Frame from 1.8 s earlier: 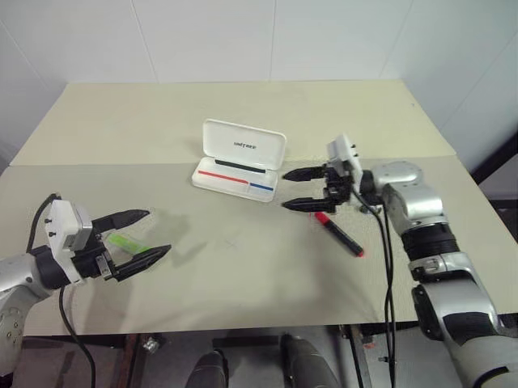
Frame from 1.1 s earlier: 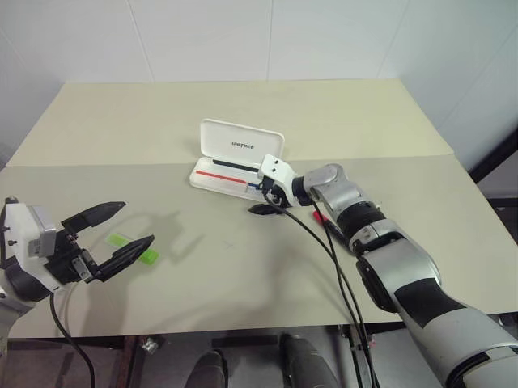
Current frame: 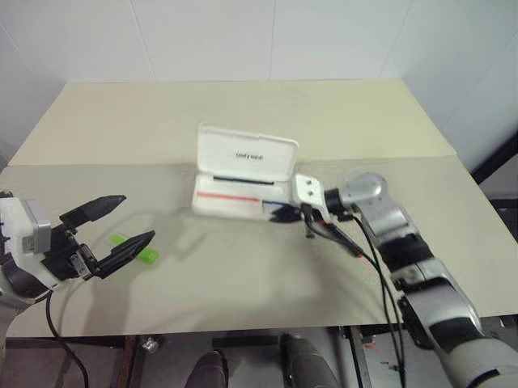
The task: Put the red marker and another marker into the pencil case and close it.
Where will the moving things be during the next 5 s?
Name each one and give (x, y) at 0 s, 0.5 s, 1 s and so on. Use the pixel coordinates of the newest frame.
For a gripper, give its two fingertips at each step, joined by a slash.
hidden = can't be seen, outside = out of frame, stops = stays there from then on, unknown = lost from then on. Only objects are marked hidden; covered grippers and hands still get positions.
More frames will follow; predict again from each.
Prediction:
white pencil case: (245, 174) (236, 216) (235, 223) (236, 224) (236, 224) (236, 224) (236, 224) (236, 224) (236, 224) (232, 227) (231, 228)
black marker with red cap: (341, 234) (341, 234) (341, 234) (341, 234) (341, 234) (341, 234) (334, 225) (324, 215) (277, 224) (240, 232) (238, 233)
left gripper: (126, 197)/(155, 232) (138, 211)/(159, 247) (144, 211)/(163, 248) (151, 208)/(170, 247) (162, 211)/(178, 251) (172, 213)/(186, 255) (172, 214)/(186, 256) (172, 216)/(187, 257) (168, 214)/(183, 255) (155, 222)/(172, 262) (155, 225)/(172, 266)
right gripper: (271, 212)/(270, 219) (269, 250)/(270, 256) (268, 251)/(271, 264) (280, 241)/(284, 266) (302, 224)/(302, 248) (325, 207)/(320, 231) (317, 205)/(312, 225) (306, 202)/(304, 216) (258, 214)/(258, 227) (225, 227)/(226, 239) (220, 226)/(220, 244)

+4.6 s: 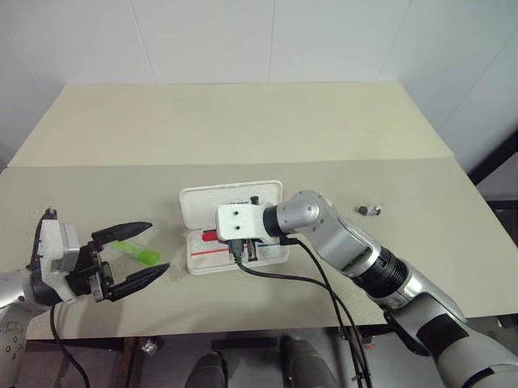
green highlighter: (136, 247) (130, 251) (130, 251) (130, 251) (130, 251) (130, 251) (130, 251) (130, 251) (133, 230) (139, 188) (172, 211)
left gripper: (152, 225)/(170, 264) (155, 226)/(172, 267) (155, 221)/(175, 258) (125, 211)/(162, 226) (125, 226)/(154, 252) (116, 224)/(130, 256) (122, 226)/(126, 255) (127, 236)/(127, 259) (131, 224)/(132, 240) (134, 182)/(140, 200) (167, 204)/(171, 222)
right gripper: (220, 229)/(221, 241) (220, 226)/(220, 245) (222, 221)/(227, 255) (262, 196)/(266, 232) (272, 196)/(276, 231) (274, 196)/(277, 230) (286, 196)/(288, 230) (299, 196)/(300, 230) (310, 198)/(311, 231) (325, 204)/(326, 235) (323, 208)/(324, 240)

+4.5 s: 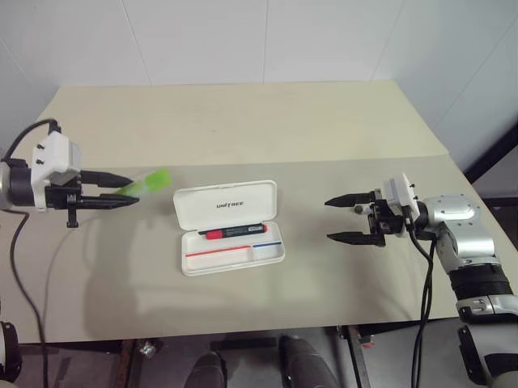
green highlighter: (139, 188) (172, 211) (205, 234) (231, 254) (223, 256) stops
left gripper: (134, 182)/(140, 200) (167, 204)/(171, 222) (199, 227)/(202, 244) (224, 247)/(227, 264) (217, 249)/(219, 265) (219, 243)/(222, 275) (236, 231)/(238, 269) (236, 222)/(241, 262) (228, 216)/(237, 257) (225, 213)/(233, 254) (210, 213)/(219, 255)
right gripper: (325, 204)/(326, 235) (323, 208)/(324, 240) (321, 212)/(322, 244) (319, 215)/(321, 247) (318, 214)/(319, 246) (317, 214)/(318, 245) (325, 204)/(321, 233) (343, 187)/(335, 212) (350, 188)/(342, 210) (357, 199)/(351, 214) (361, 207)/(357, 215)

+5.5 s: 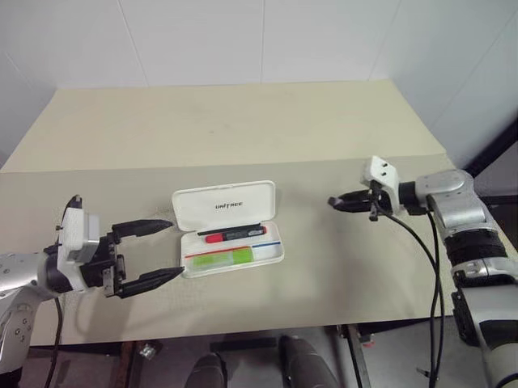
white pencil case: (231, 228) (231, 228) (231, 228) (231, 228) (231, 228) (231, 228) (231, 228) (231, 228) (233, 235) (235, 246) (236, 248)
small black and white eraser: (340, 201) (291, 234) (274, 243) (267, 251) (267, 255) (267, 255) (267, 255) (267, 255) (267, 255) (267, 255) hidden
left gripper: (173, 224)/(185, 268) (167, 225)/(177, 269) (166, 222)/(178, 266) (165, 219)/(179, 261) (163, 209)/(178, 247) (158, 182)/(172, 203) (167, 172)/(168, 175) (185, 183)/(186, 186) (209, 198)/(210, 202) (226, 226)/(226, 230) (227, 249)/(226, 253)
right gripper: (337, 198)/(333, 207) (287, 229)/(286, 239) (270, 238)/(270, 249) (262, 239)/(263, 256) (266, 216)/(269, 248) (279, 199)/(279, 231) (294, 188)/(292, 217) (322, 180)/(320, 208) (338, 173)/(338, 202) stops

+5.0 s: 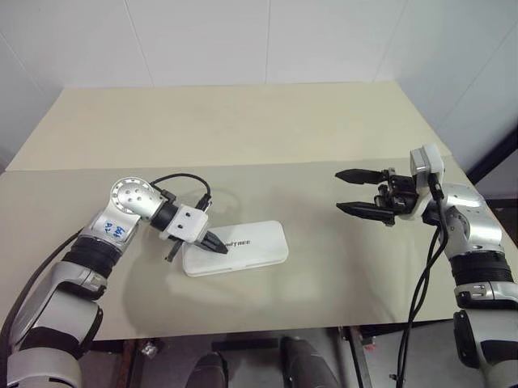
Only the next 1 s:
left gripper: (227, 249)/(226, 253) (229, 238)/(228, 242) (198, 206)/(202, 242)
right gripper: (335, 175)/(336, 205) (325, 179)/(328, 209) (325, 167)/(326, 195)

